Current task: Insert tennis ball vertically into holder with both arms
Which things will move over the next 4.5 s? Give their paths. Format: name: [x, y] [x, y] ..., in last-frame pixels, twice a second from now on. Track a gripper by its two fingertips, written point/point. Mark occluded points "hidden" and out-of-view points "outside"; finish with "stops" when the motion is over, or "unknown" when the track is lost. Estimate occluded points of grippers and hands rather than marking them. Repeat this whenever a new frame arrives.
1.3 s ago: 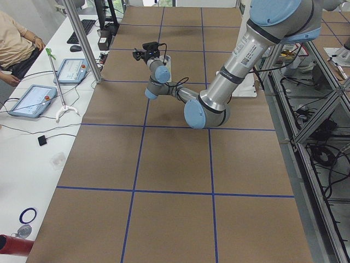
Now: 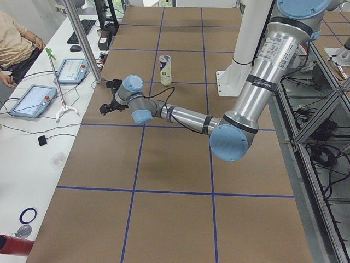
robot's left gripper: [104, 113]/[119, 110] [114, 139]/[130, 133] [108, 160]/[125, 151] [125, 177]/[133, 159] [134, 181]/[137, 162] [139, 189]/[143, 170] [138, 191]/[143, 172] [137, 190]/[143, 171] [138, 191]/[144, 172] [140, 192]/[145, 173]

